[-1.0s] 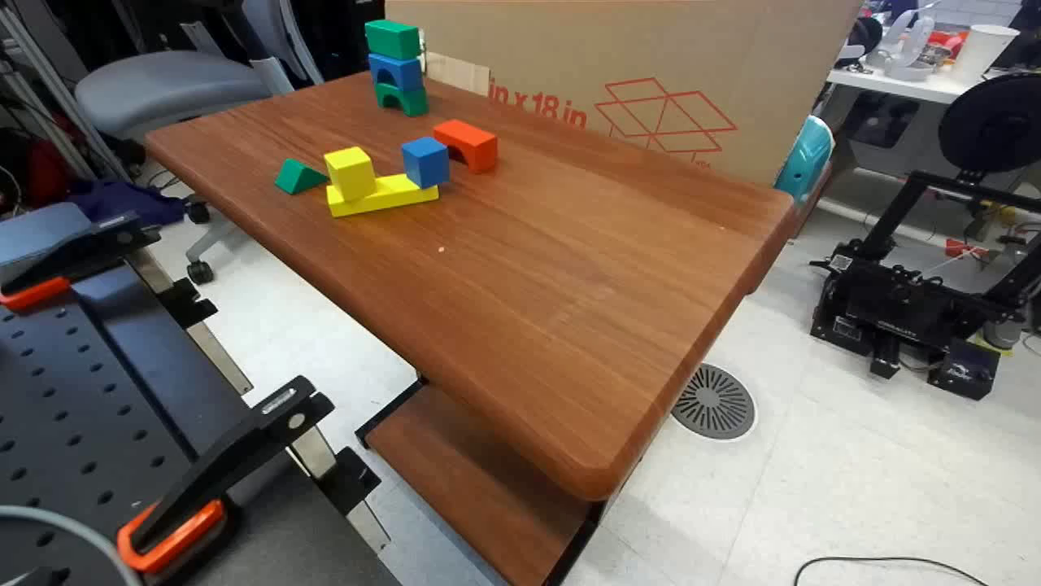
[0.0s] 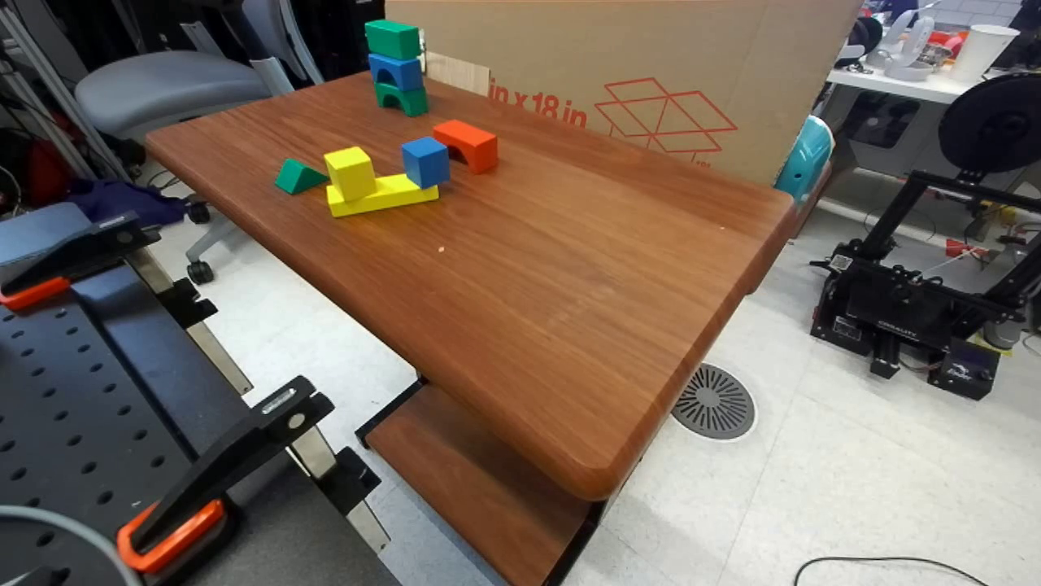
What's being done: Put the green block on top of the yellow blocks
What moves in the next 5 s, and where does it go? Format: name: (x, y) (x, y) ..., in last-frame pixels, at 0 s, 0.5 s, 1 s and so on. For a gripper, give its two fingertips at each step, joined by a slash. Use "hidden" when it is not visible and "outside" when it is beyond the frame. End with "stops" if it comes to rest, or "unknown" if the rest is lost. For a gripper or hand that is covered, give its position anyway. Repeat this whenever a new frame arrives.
green triangular block: (299, 176) (299, 176) (299, 176) (299, 176) (299, 176) (299, 176) (299, 176) (299, 175) (298, 174) (283, 156) (239, 81)
gripper: outside outside outside (203, 46)/(144, 25) (270, 118)/(209, 97) (291, 157)/(231, 139) (299, 175)/(243, 154) (301, 195)/(251, 175) (302, 191)/(279, 182) (285, 172)/(266, 166) (236, 100)/(218, 93)

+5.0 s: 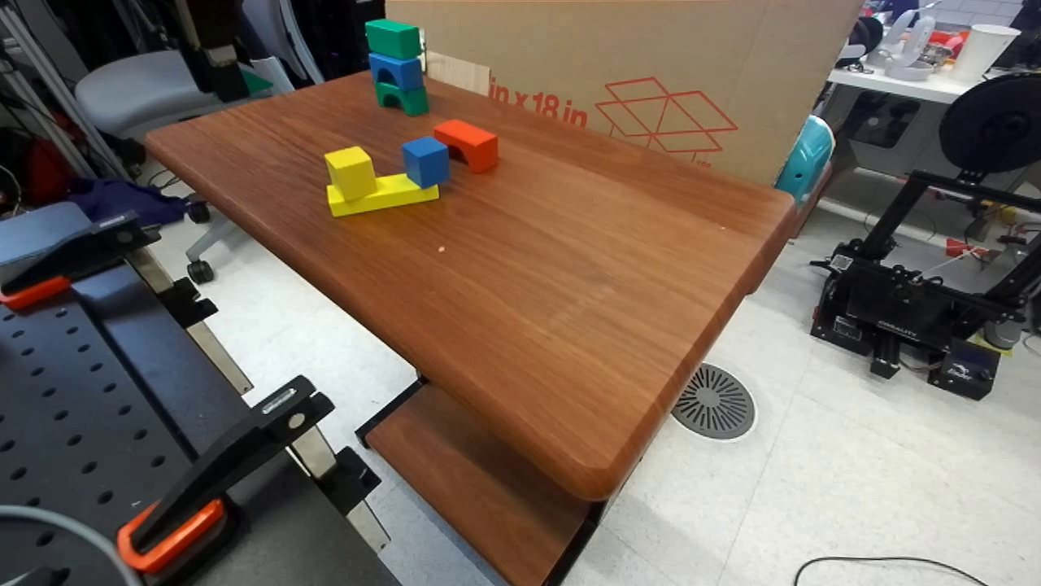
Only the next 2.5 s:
green triangular block: (239, 81) (261, 63) (305, 89) (330, 134) (338, 150) (340, 152)
gripper: (236, 100)/(218, 93) (255, 71)/(240, 59) (300, 99)/(288, 83) (319, 155)/(308, 138) (329, 171)/(318, 154) (334, 169)/(315, 142)

